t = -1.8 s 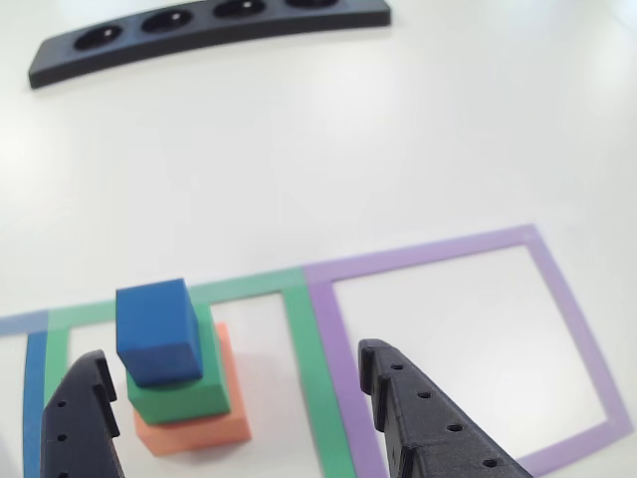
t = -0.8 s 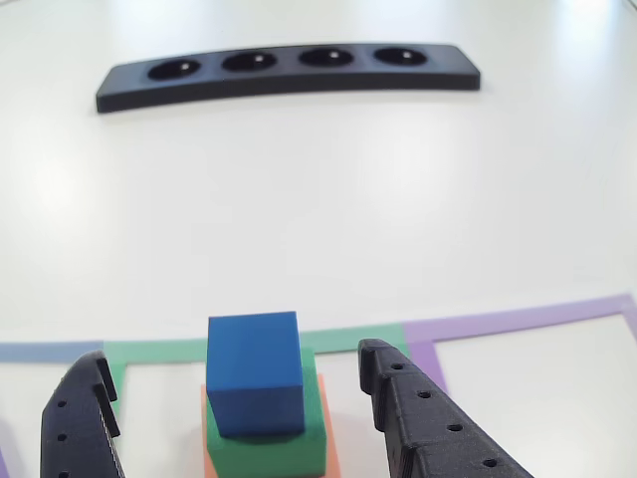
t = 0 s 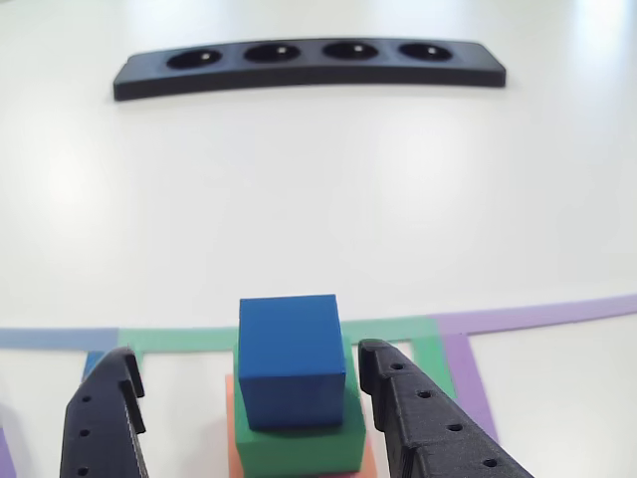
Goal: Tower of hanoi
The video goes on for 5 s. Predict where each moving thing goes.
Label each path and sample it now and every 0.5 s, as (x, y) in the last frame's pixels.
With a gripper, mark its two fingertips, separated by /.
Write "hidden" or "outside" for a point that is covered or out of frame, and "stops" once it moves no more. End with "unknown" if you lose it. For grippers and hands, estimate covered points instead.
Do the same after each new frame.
small blue cube: (292, 362) (300, 363) (309, 364) (312, 364) (312, 364) (312, 364) (312, 364) (312, 364) (312, 364) (312, 364) (311, 393)
green block: (298, 407) (305, 409) (312, 410) (328, 406) (348, 401) (429, 348) (484, 343) hidden hidden hidden hidden
black robot gripper: (126, 353)/(368, 346) (181, 350)/(369, 346) (236, 347)/(370, 346) (251, 347)/(370, 346) (251, 347)/(370, 346) (251, 347)/(370, 346) (251, 347)/(370, 346) (251, 347)/(370, 346) (251, 347)/(370, 346) (251, 347)/(370, 346) (207, 348)/(369, 346)

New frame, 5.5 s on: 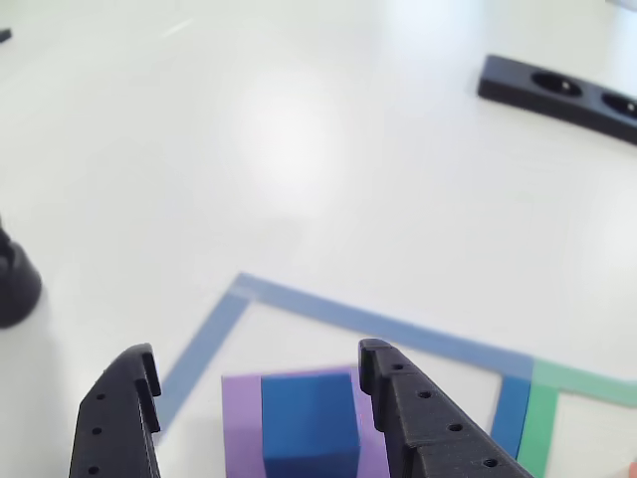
small blue cube: (311, 435) (233, 441) (142, 331) (99, 276) hidden hidden hidden hidden hidden hidden hidden
green block: hidden (560, 459) (419, 328) (315, 239) (259, 246) (210, 272) (224, 305) (254, 340) (248, 366) (253, 377) (270, 371)
black robot gripper: (144, 350)/(368, 346) (270, 349)/(368, 346) (310, 349)/(368, 346) (242, 346)/(368, 346) (146, 356)/(368, 346) (48, 370)/(368, 346) (35, 371)/(368, 346) (43, 368)/(368, 346) (44, 368)/(368, 346) (60, 364)/(368, 346) (107, 357)/(369, 346)

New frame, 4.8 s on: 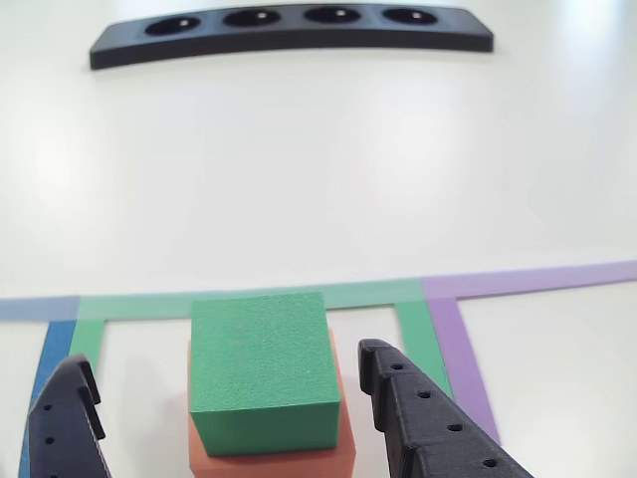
small blue cube: hidden hidden hidden hidden hidden (1, 399) (0, 379) hidden hidden hidden hidden
green block: (265, 374) (277, 366) (290, 358) stops
black robot gripper: (81, 360)/(368, 346) (145, 353)/(369, 346) (210, 346)/(370, 346) stops

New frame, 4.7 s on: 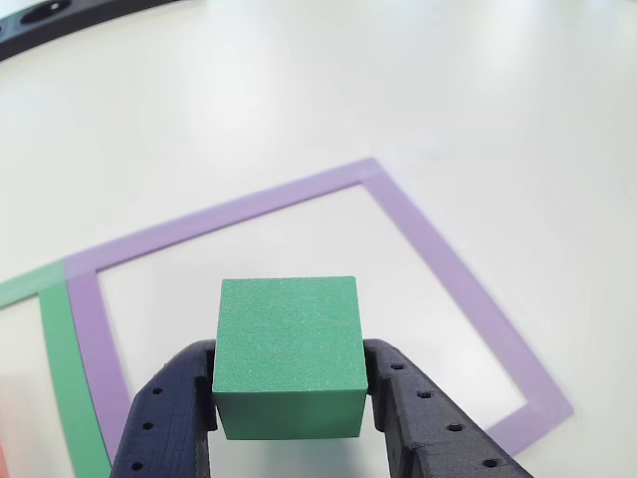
small blue cube: hidden hidden hidden hidden (60, 263) (141, 237) (228, 218) (227, 249) (193, 328) (204, 373) (240, 392)
green block: (290, 358) (290, 358) (285, 387) (375, 310) (465, 232) (564, 231) (626, 289) (635, 356) hidden hidden hidden
black robot gripper: (210, 346)/(370, 346) (210, 346)/(370, 346) (142, 350)/(368, 346) (211, 350)/(368, 346) (280, 350)/(368, 346) (312, 350)/(368, 346) (308, 349)/(368, 346) (289, 347)/(368, 346) (153, 351)/(368, 346) (51, 367)/(368, 346) (33, 370)/(368, 346)

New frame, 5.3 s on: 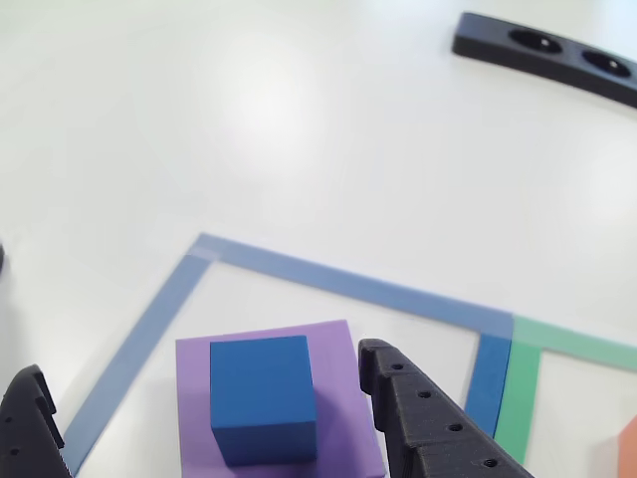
small blue cube: (264, 401) (283, 398) (298, 378) (310, 363) stops
green block: hidden hidden hidden hidden hidden hidden hidden (426, 347) (315, 257) (294, 303) (272, 349)
black robot gripper: (33, 370)/(368, 346) (50, 366)/(368, 346) (150, 355)/(369, 346) (236, 346)/(371, 346) (250, 347)/(371, 346) stops

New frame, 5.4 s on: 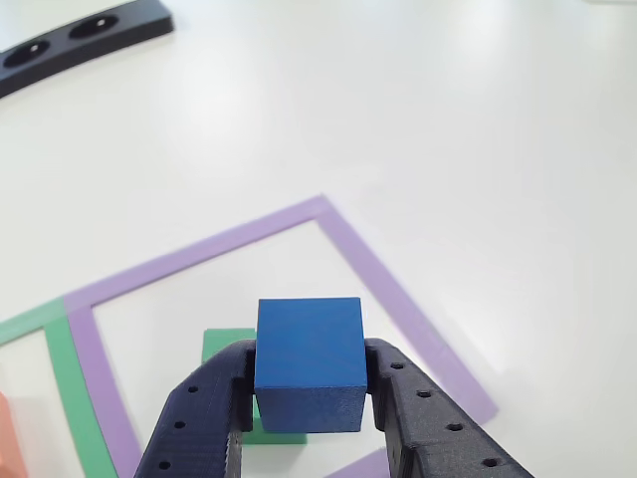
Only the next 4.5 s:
small blue cube: (311, 365) (311, 365) (311, 365) (311, 365) (311, 365) (311, 365) (312, 379) (301, 399) (371, 320) (462, 217)
green block: (255, 386) (265, 401) (276, 416) (287, 431) (297, 428) (307, 425) (310, 430) (300, 440) (367, 350) (454, 235)
black robot gripper: (250, 347)/(371, 346) (250, 347)/(371, 346) (250, 347)/(371, 346) (250, 347)/(371, 346) (250, 347)/(371, 346) (250, 347)/(371, 346) (217, 346)/(369, 346) (114, 356)/(368, 346) (180, 354)/(368, 346) (287, 350)/(368, 346)

